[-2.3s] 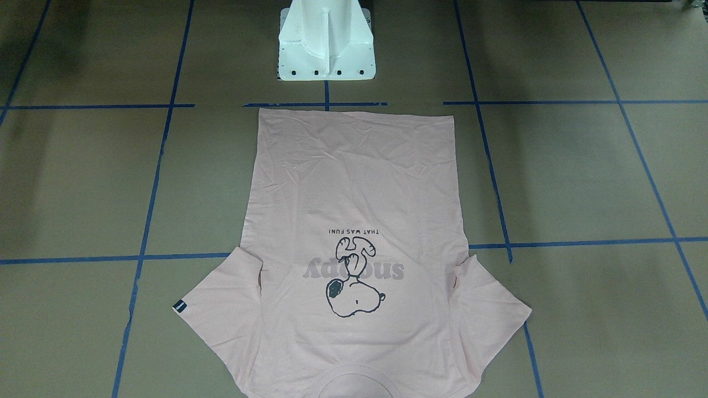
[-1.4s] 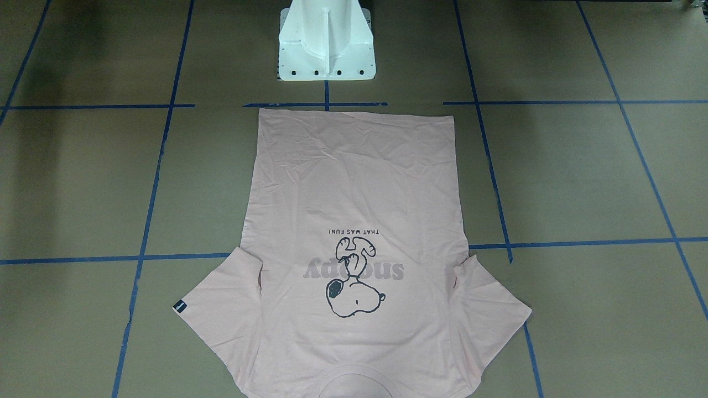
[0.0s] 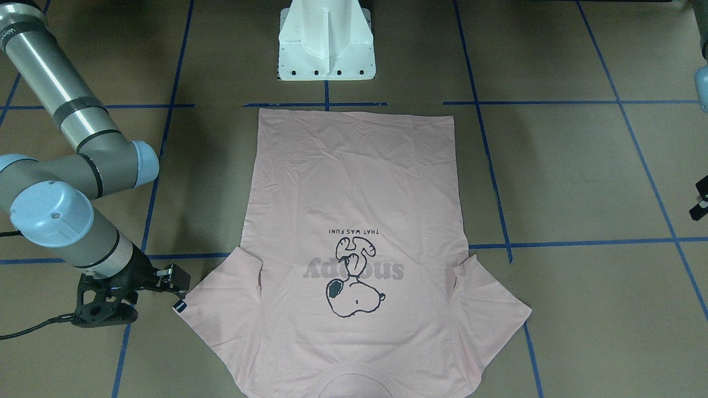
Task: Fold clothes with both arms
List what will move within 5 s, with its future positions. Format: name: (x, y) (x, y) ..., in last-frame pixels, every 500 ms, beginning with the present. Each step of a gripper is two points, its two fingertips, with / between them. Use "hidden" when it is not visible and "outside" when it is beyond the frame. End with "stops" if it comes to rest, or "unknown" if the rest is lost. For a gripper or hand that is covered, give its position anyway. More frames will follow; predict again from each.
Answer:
robot's left gripper: outside/(697, 219) outside/(696, 219) outside/(696, 218) outside/(697, 218) outside/(697, 219) outside/(697, 220) outside/(697, 220) outside/(697, 220) outside/(698, 221) outside/(679, 229) (630, 265)/(584, 261)
robot's right gripper: (182, 298)/(137, 303) (195, 302)/(153, 306) (200, 303)/(162, 307) (200, 304)/(169, 307) (195, 307)/(184, 308) (207, 311)/(207, 311) (258, 298)/(258, 298) (296, 302)/(296, 302) (302, 308)/(301, 309) (330, 299)/(291, 306) (291, 285)/(244, 282)

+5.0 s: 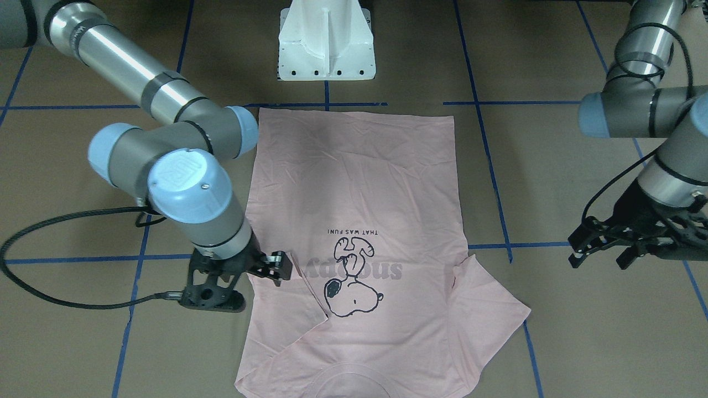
robot's left gripper: (623, 268)/(577, 265) (561, 297)/(519, 299) (543, 308)/(503, 310) (535, 312)/(506, 313) (511, 315)/(511, 315) (460, 313)/(460, 313) (400, 306)/(397, 306) (395, 293)/(361, 295) (427, 238)/(385, 238) (476, 183)/(432, 178) (488, 175)/(444, 169)
robot's right gripper: (282, 283)/(235, 280) (210, 268)/(161, 269) (206, 267)/(156, 268) (209, 266)/(160, 268) (210, 266)/(160, 268) (208, 267)/(159, 268) (209, 266)/(160, 267) (212, 263)/(164, 264) (238, 201)/(196, 200) (270, 127)/(235, 123) (280, 112)/(247, 107)

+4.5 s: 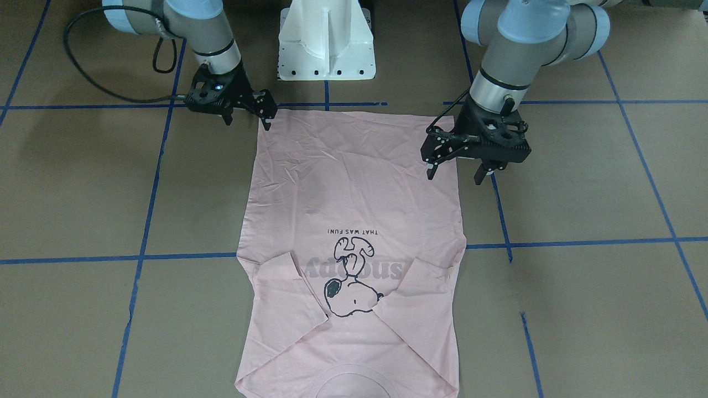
robot's left gripper: (474, 185)/(430, 180) (488, 175)/(443, 169) (488, 175)/(444, 169) (488, 175)/(444, 169) (488, 175)/(444, 169) (488, 175)/(444, 169) (485, 175)/(442, 170) (485, 156)/(448, 162) (467, 125)/(437, 135) (461, 120)/(433, 131) (460, 121)/(434, 131)
robot's right gripper: (268, 130)/(232, 126) (280, 112)/(247, 107) (281, 115)/(249, 110) (279, 118)/(249, 113) (275, 119)/(253, 115) (272, 118)/(262, 116) (274, 115)/(274, 114) stops

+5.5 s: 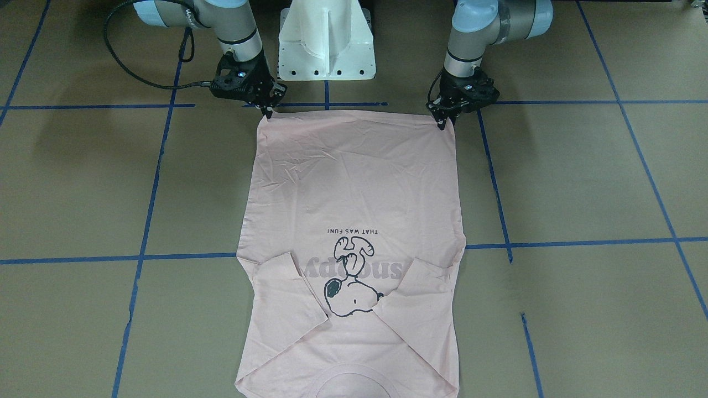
pink Snoopy T-shirt: (352, 259) (346, 250) (341, 241) (335, 224) (328, 197) (329, 209) (332, 239) (333, 246) (334, 251) (335, 255) (337, 256)
robot's left gripper: (450, 126)/(440, 130) (442, 125)/(441, 125) (422, 101)/(422, 101) (391, 69)/(390, 69) (393, 43)/(393, 43) (406, 79)/(406, 79) (438, 157)/(438, 157) (456, 241)/(455, 241) (472, 284)/(471, 285) (461, 293)/(461, 294) (456, 294)/(455, 294)
robot's right gripper: (270, 118)/(270, 117) (269, 117)/(268, 117) (245, 105)/(245, 105) (231, 70)/(230, 70) (230, 47)/(229, 47) (237, 102)/(237, 102) (223, 189)/(222, 189) (232, 272)/(231, 272) (217, 310)/(217, 310) (224, 320)/(223, 320) (230, 316)/(227, 316)

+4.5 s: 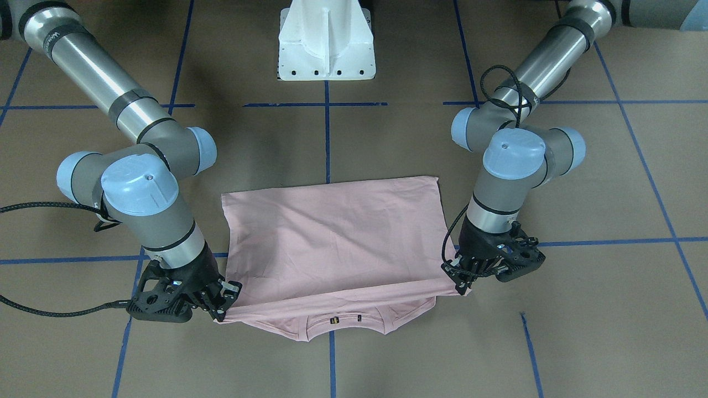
pink Snoopy T-shirt: (335, 255) (336, 256) (337, 256) (337, 256) (337, 256) (337, 256) (333, 253) (316, 239) (296, 216) (277, 190) (257, 164)
robot's left gripper: (462, 293)/(462, 293) (456, 294)/(455, 294) (472, 283)/(441, 294) (465, 259)/(428, 270) (464, 251)/(426, 260) (464, 250)/(426, 259) (463, 249)/(425, 258) (458, 245)/(420, 253) (451, 235)/(412, 242) (441, 225)/(403, 232) (406, 172)/(375, 183)
robot's right gripper: (223, 320)/(222, 320) (230, 316)/(228, 316) (244, 298)/(212, 298) (227, 238)/(188, 239) (245, 216)/(208, 217) (249, 210)/(216, 211) (238, 210)/(234, 210) (224, 186)/(223, 186) (202, 111)/(201, 111) (214, 71)/(207, 72) (232, 74)/(199, 82)

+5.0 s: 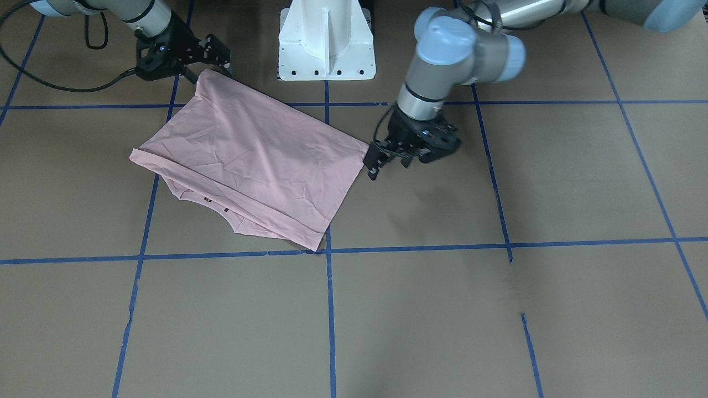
pink Snoopy T-shirt: (256, 161) (256, 161) (256, 161) (256, 161) (262, 167) (275, 177) (287, 186) (304, 211) (315, 227) stops
robot's left gripper: (402, 167)/(372, 179) (378, 139)/(352, 152) (376, 139)/(352, 152) (374, 142)/(354, 153) (363, 149)/(363, 149) (371, 162)/(371, 162) (392, 214)/(392, 214) (394, 287)/(394, 287) (387, 313)/(387, 313) (410, 320)/(389, 326) (427, 261)/(389, 272)
robot's right gripper: (231, 76)/(198, 84) (225, 89)/(191, 97) (224, 90)/(190, 98) (223, 91)/(190, 98) (221, 92)/(188, 99) (221, 93)/(187, 100) (222, 94)/(188, 101) (226, 95)/(192, 103) (227, 96)/(194, 104) (228, 96)/(195, 104) (225, 101)/(191, 108)

